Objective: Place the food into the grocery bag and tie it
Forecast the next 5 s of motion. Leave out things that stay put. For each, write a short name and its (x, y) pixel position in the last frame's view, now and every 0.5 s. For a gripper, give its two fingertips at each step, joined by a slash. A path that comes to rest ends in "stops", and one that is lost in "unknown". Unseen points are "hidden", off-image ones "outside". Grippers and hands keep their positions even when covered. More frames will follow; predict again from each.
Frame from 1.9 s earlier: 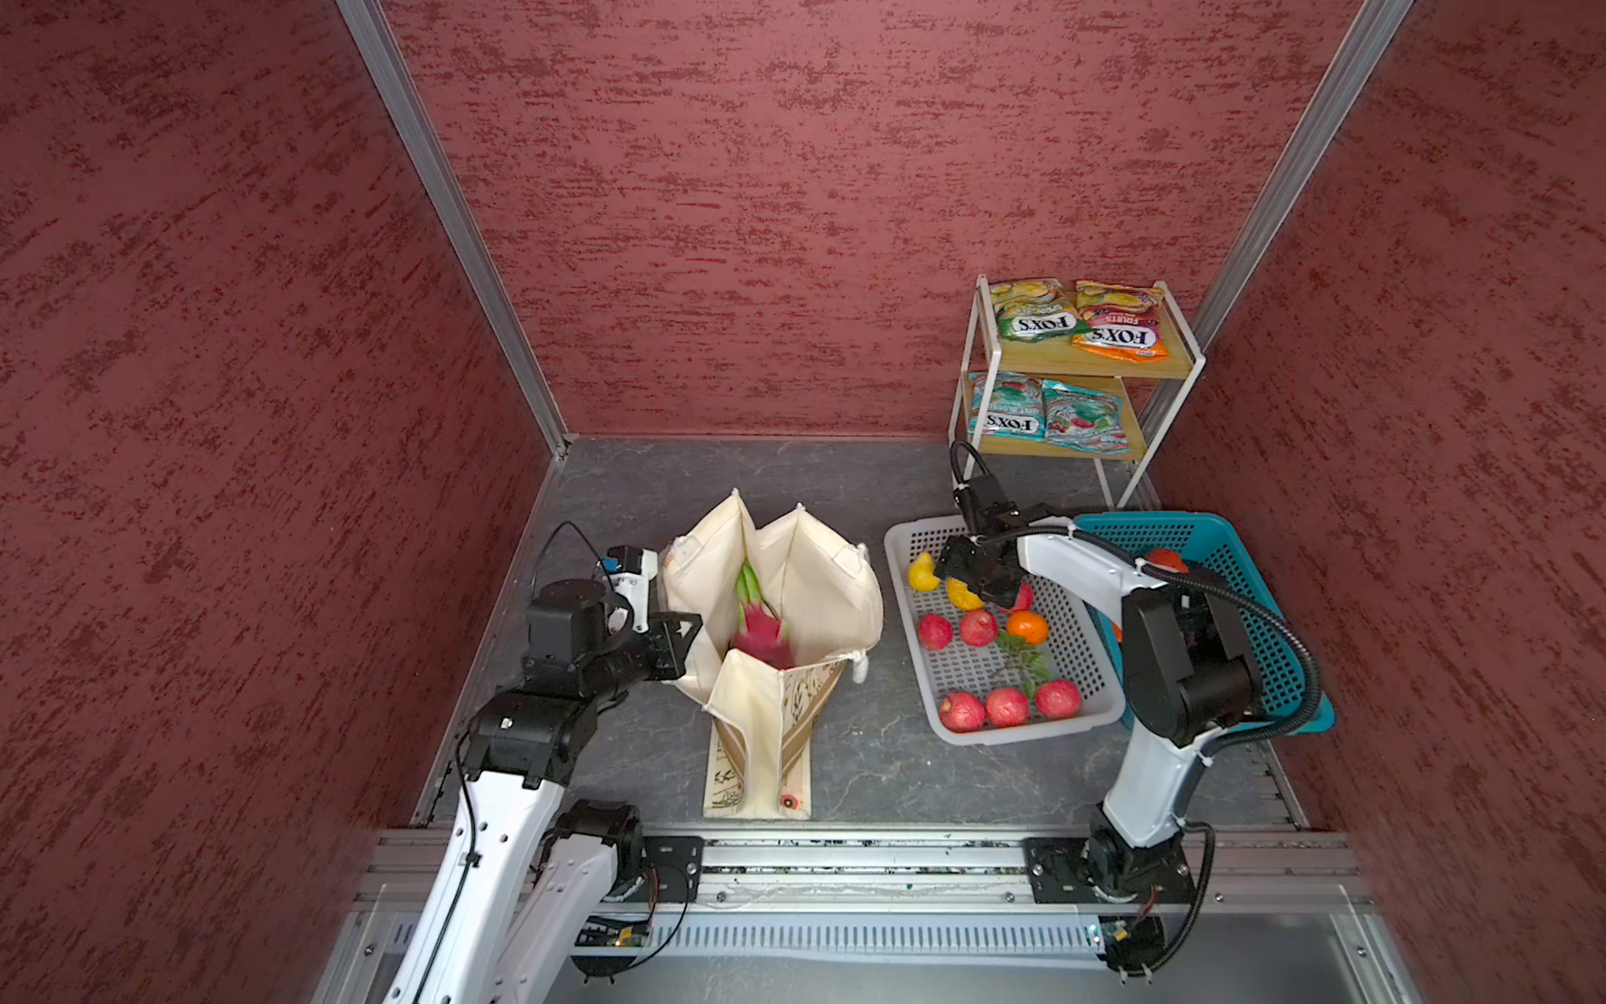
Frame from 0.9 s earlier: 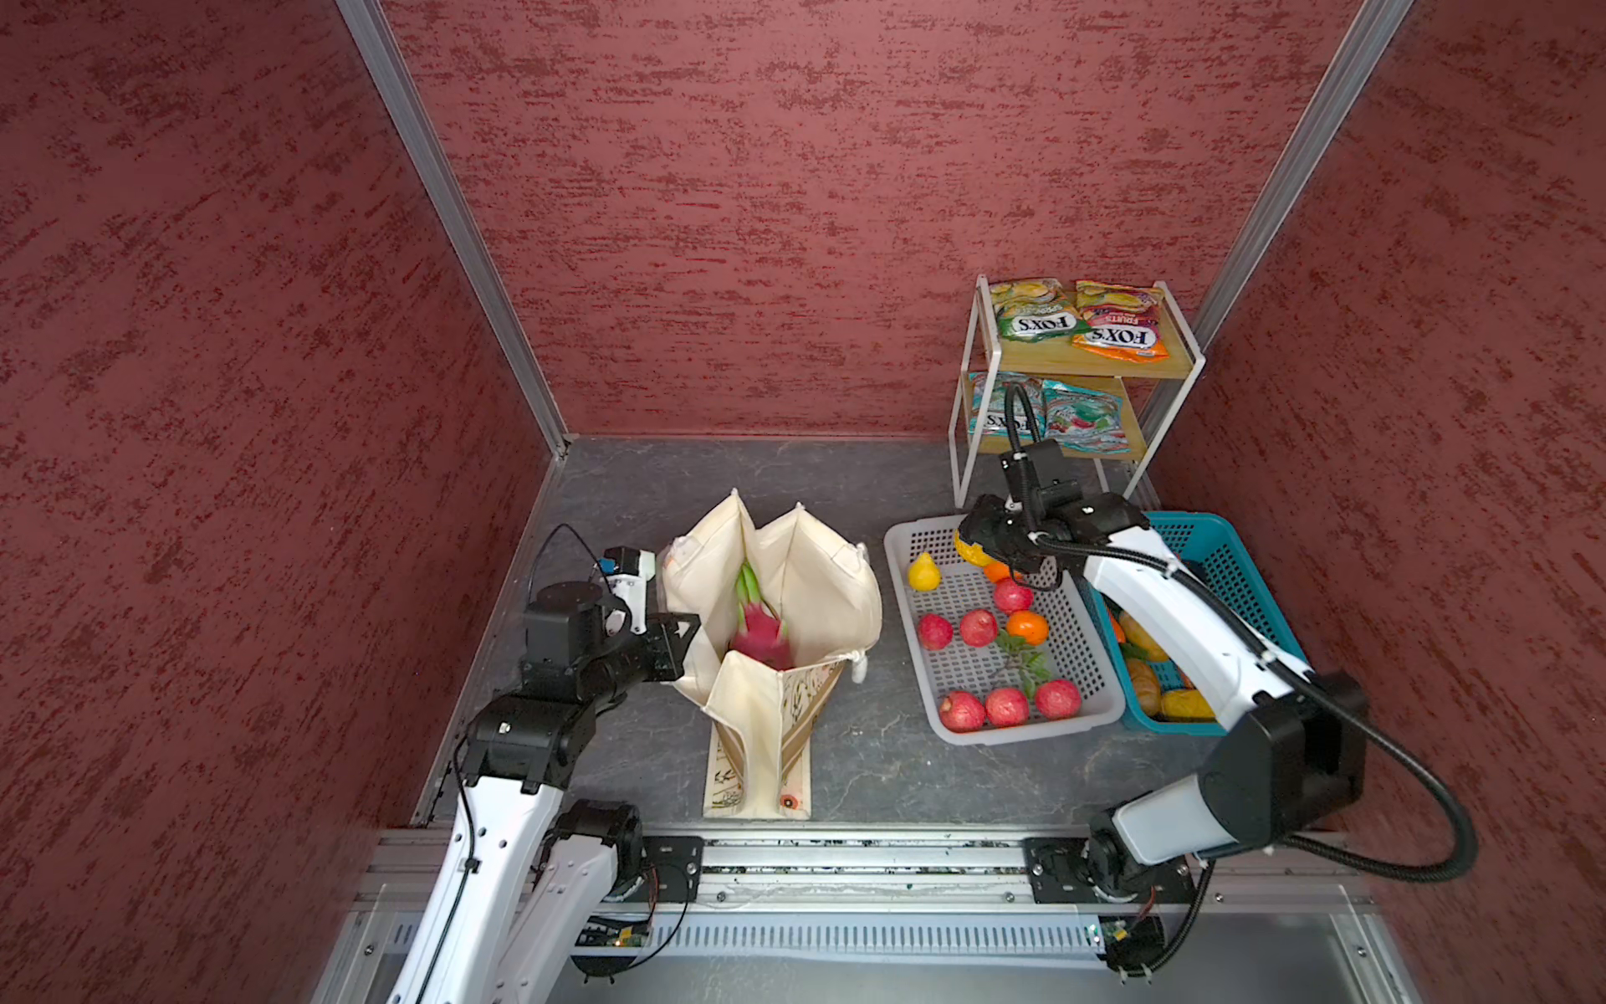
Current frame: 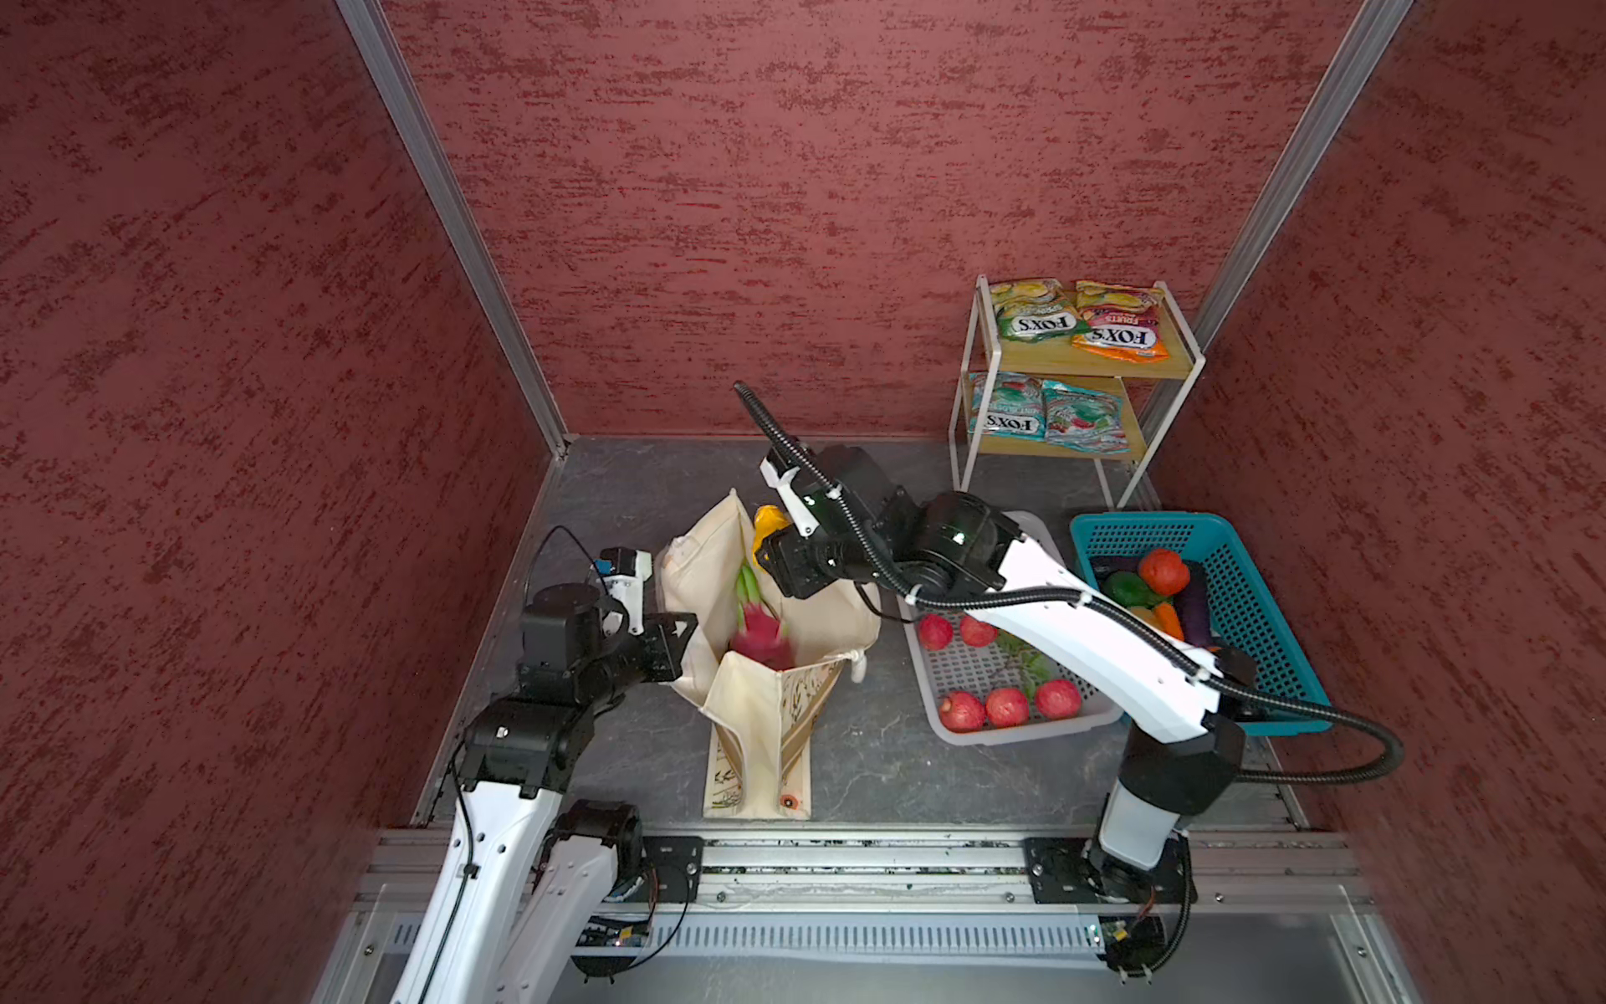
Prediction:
yellow mango: (768, 532) (756, 587) (783, 639) (796, 647) stops
robot's right gripper: (759, 558)/(796, 537) (741, 605)/(775, 581) (731, 616)/(788, 578) (745, 538)/(817, 525) (822, 480)/(895, 500) (862, 460)/(931, 487) (1055, 486)/(1110, 531) (1138, 534)/(1186, 580) (1163, 541)/(1208, 583) (1154, 539)/(1195, 584) (1147, 539)/(1183, 582)

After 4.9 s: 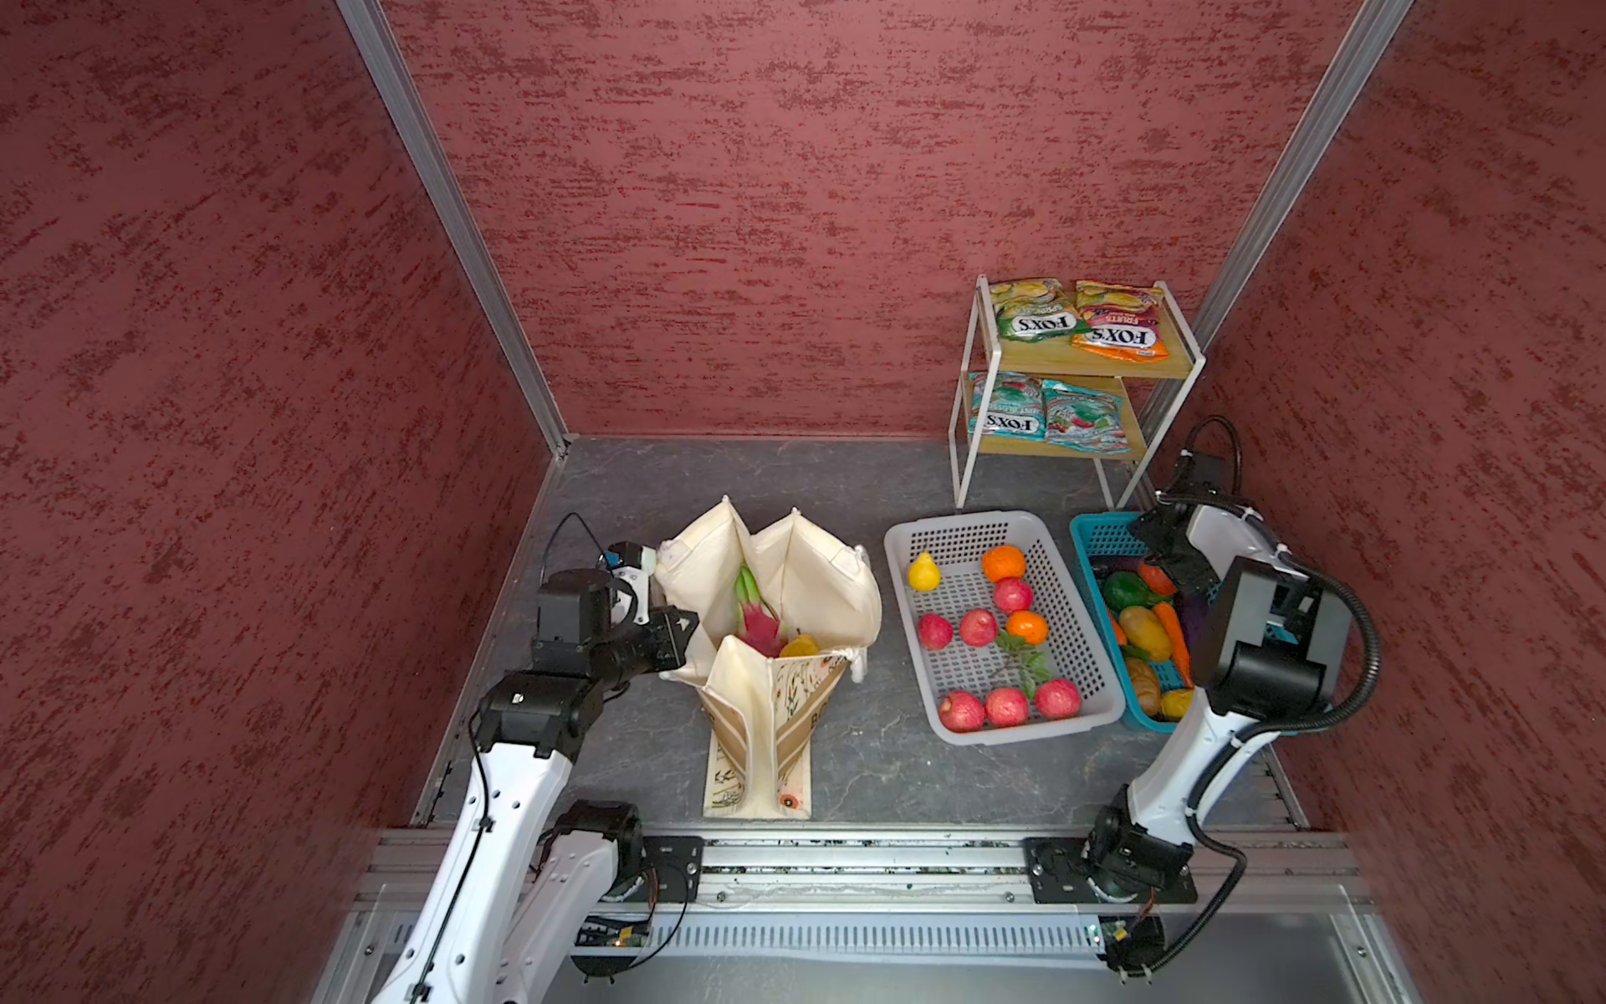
red tomato: (1157, 575) (1155, 557) (1148, 537) (976, 531) (826, 570) (769, 593) (756, 607) (751, 619) (742, 645) (733, 647) (728, 648)
robot's right gripper: (1147, 539)/(1184, 582) (1148, 544)/(1170, 573) (1158, 507)/(1179, 542) (974, 511)/(1003, 532) (786, 555)/(825, 556) (758, 574)/(797, 570) (738, 596)/(777, 589) (728, 604)/(766, 596) (714, 599)/(777, 586) (788, 536)/(860, 528) (1016, 512)/(1085, 533)

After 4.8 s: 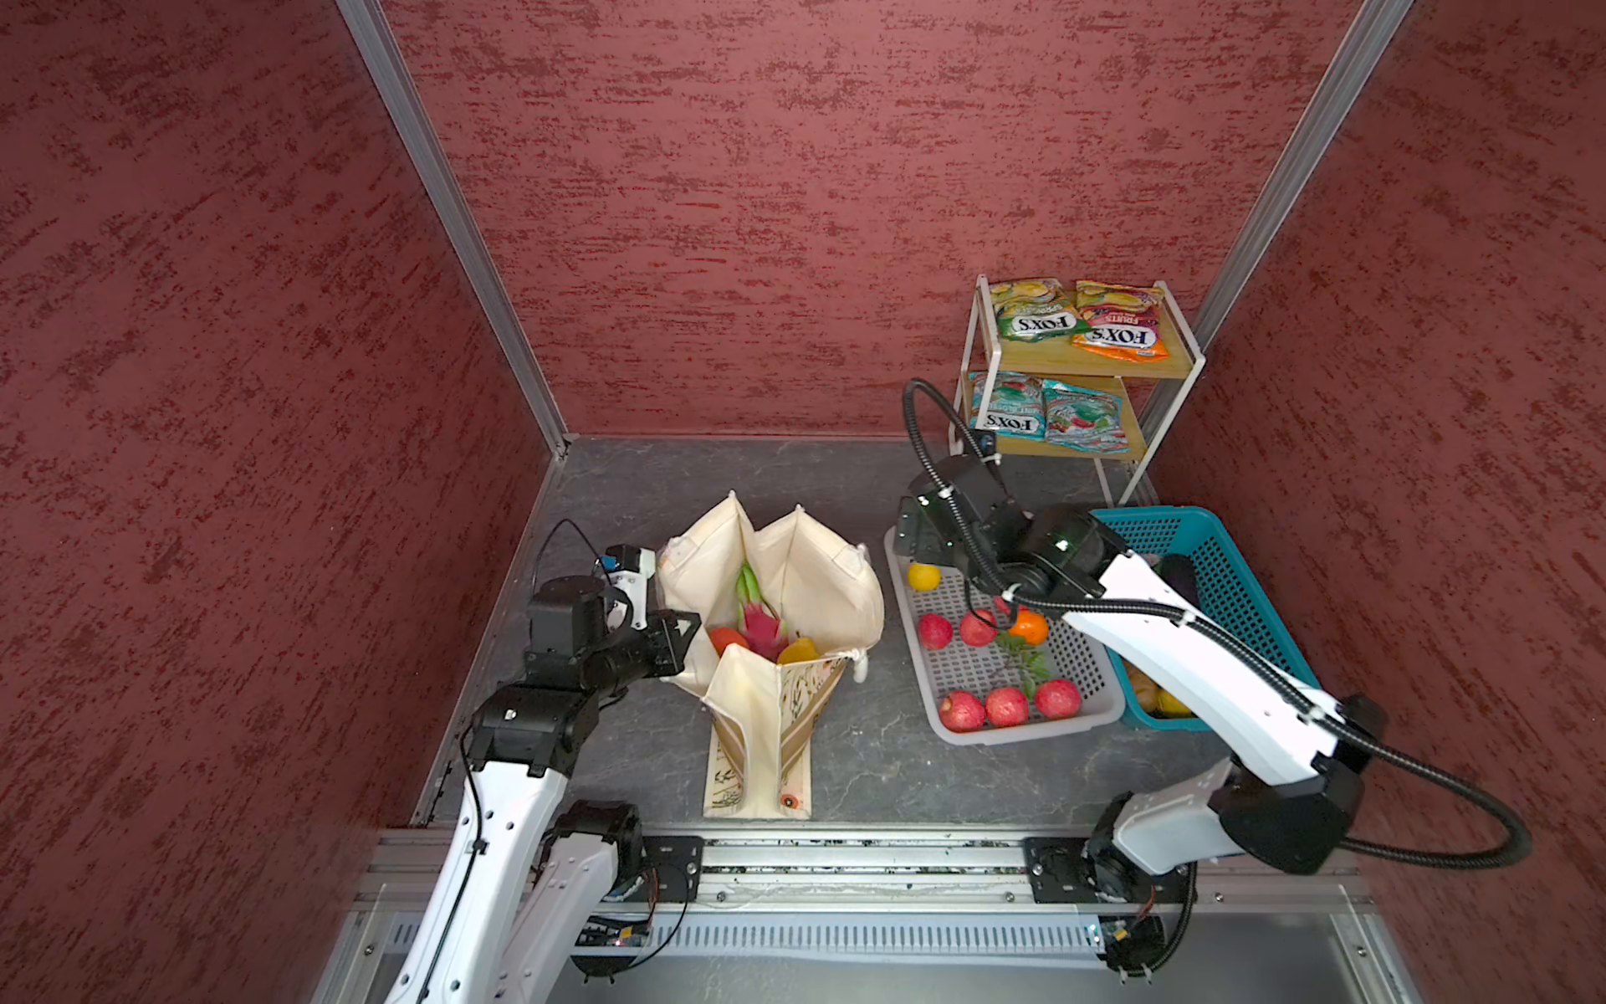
purple eggplant: (1182, 602) (1182, 602) (1182, 602) (1182, 602) (1182, 602) (1182, 602) (1182, 602) (1192, 587) (1202, 552) (1207, 494) (1044, 499)
small orange pumpkin: hidden (1212, 665) hidden hidden hidden hidden hidden hidden (1179, 658) stops
robot's right gripper: (906, 517)/(978, 526) (1122, 518)/(1190, 545) (1140, 576)/(1201, 585) (1171, 561)/(1224, 569) (1164, 566)/(1214, 575) (1168, 584)/(1217, 592) (1167, 596)/(1203, 603) (1170, 595)/(1200, 602) (1218, 520)/(1248, 534) (1198, 455)/(1228, 473) (1019, 480)/(1042, 484)

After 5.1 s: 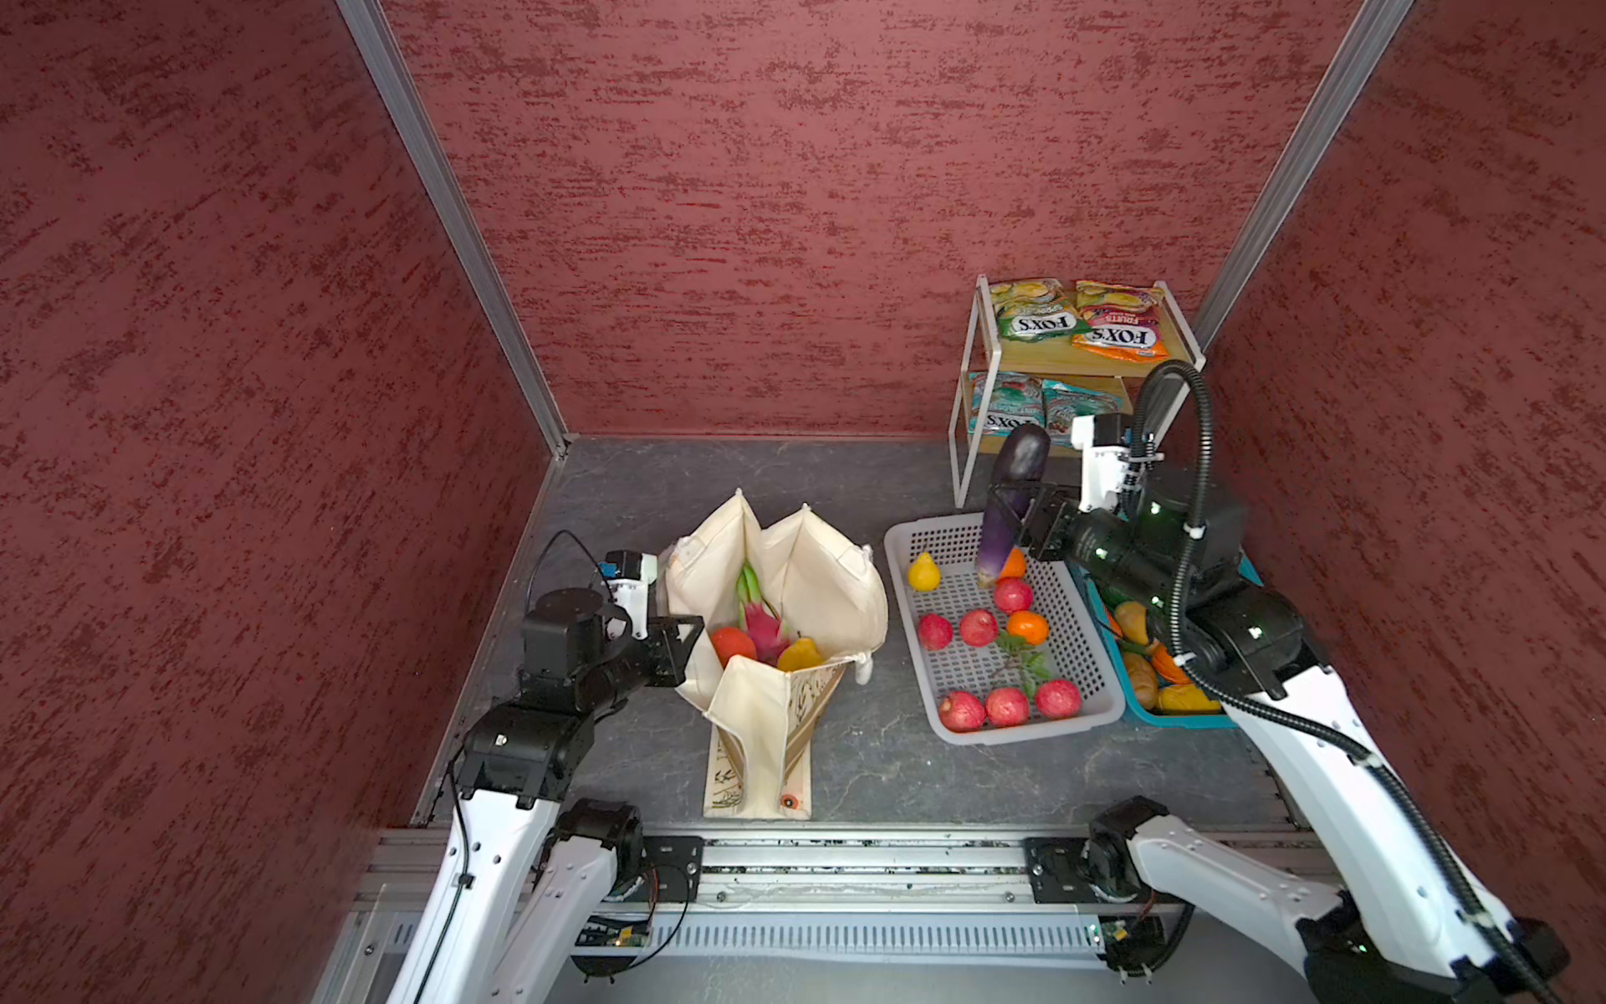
purple eggplant: (1011, 499) (889, 528) (792, 561) (775, 582) (774, 601) (773, 620) stops
robot's right gripper: (987, 488)/(1010, 489) (857, 529)/(879, 520) (761, 566)/(784, 552) (744, 607)/(766, 592) (734, 615)/(767, 592) (752, 599)/(791, 572) (872, 545)/(925, 525) (1052, 535)/(1133, 554) (1101, 574)/(1172, 611) (1133, 590)/(1190, 644) (1172, 608)/(1216, 674)

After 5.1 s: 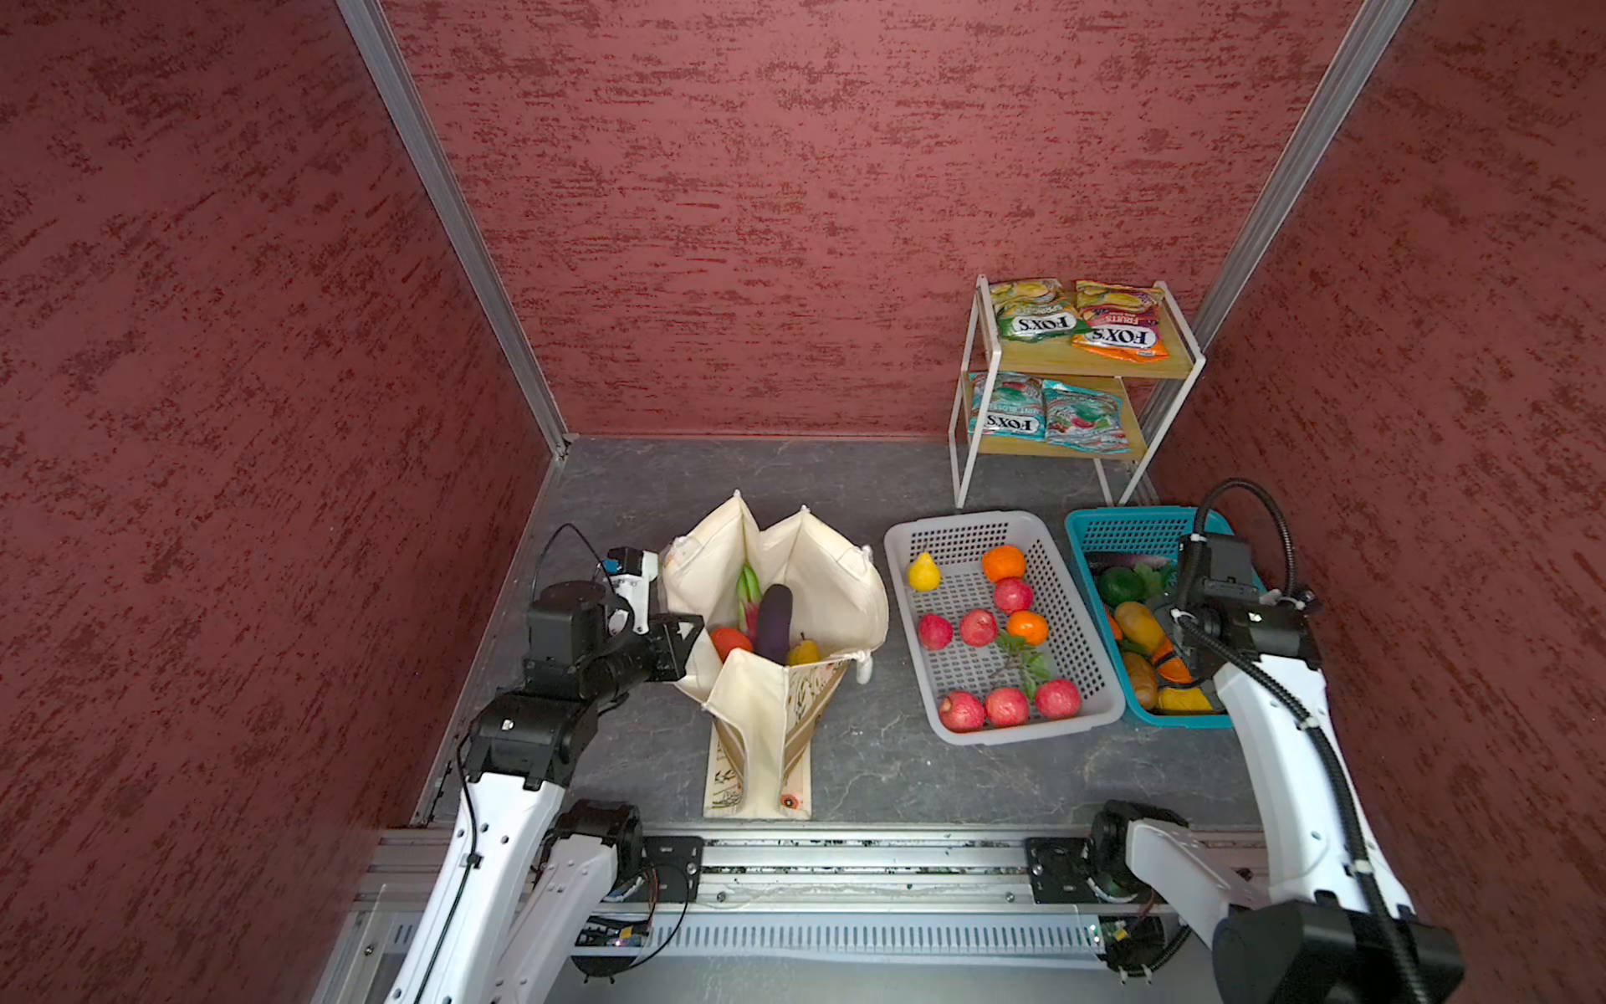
small orange pumpkin: (1179, 658) (1178, 659) (1178, 659) (1177, 660) (1175, 660) (1173, 660) (1175, 650) (1177, 648) (1071, 578) (887, 534) (766, 573)
robot's right gripper: (1182, 612)/(1227, 678) (1194, 626)/(1241, 687) (1177, 621)/(1223, 674) (1170, 614)/(1218, 664) (1161, 619)/(1206, 665) (1165, 630)/(1198, 665) (1181, 615)/(1205, 646) (1170, 604)/(1188, 633) (1087, 544)/(1104, 566) (870, 511)/(894, 518) (738, 574)/(766, 569)

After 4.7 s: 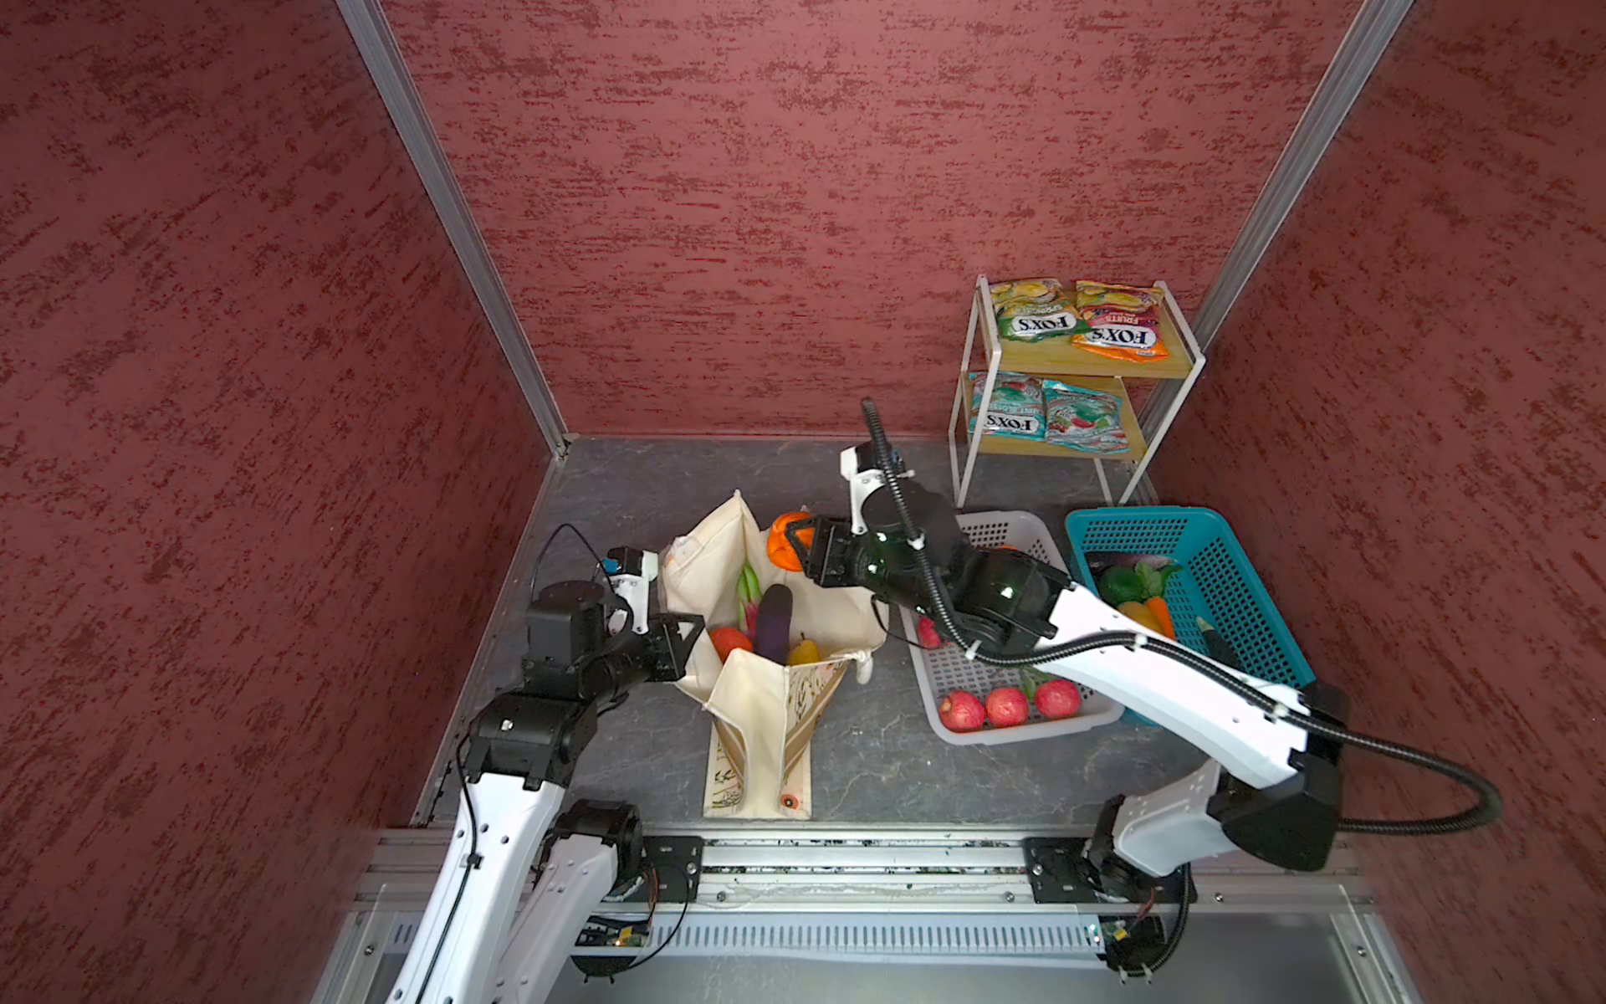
small orange pumpkin: (790, 540) (745, 602) hidden hidden hidden hidden hidden hidden hidden hidden hidden
robot's right gripper: (787, 532)/(814, 532) (735, 597)/(763, 590) (734, 605)/(782, 590) (819, 583)/(867, 576) (965, 565)/(1010, 587) (1071, 479)/(1112, 516) (1105, 299)/(1120, 340) (1057, 302)/(1062, 331) (1054, 308)/(1057, 341) (1077, 294)/(1080, 329) (1072, 310)/(1076, 346)

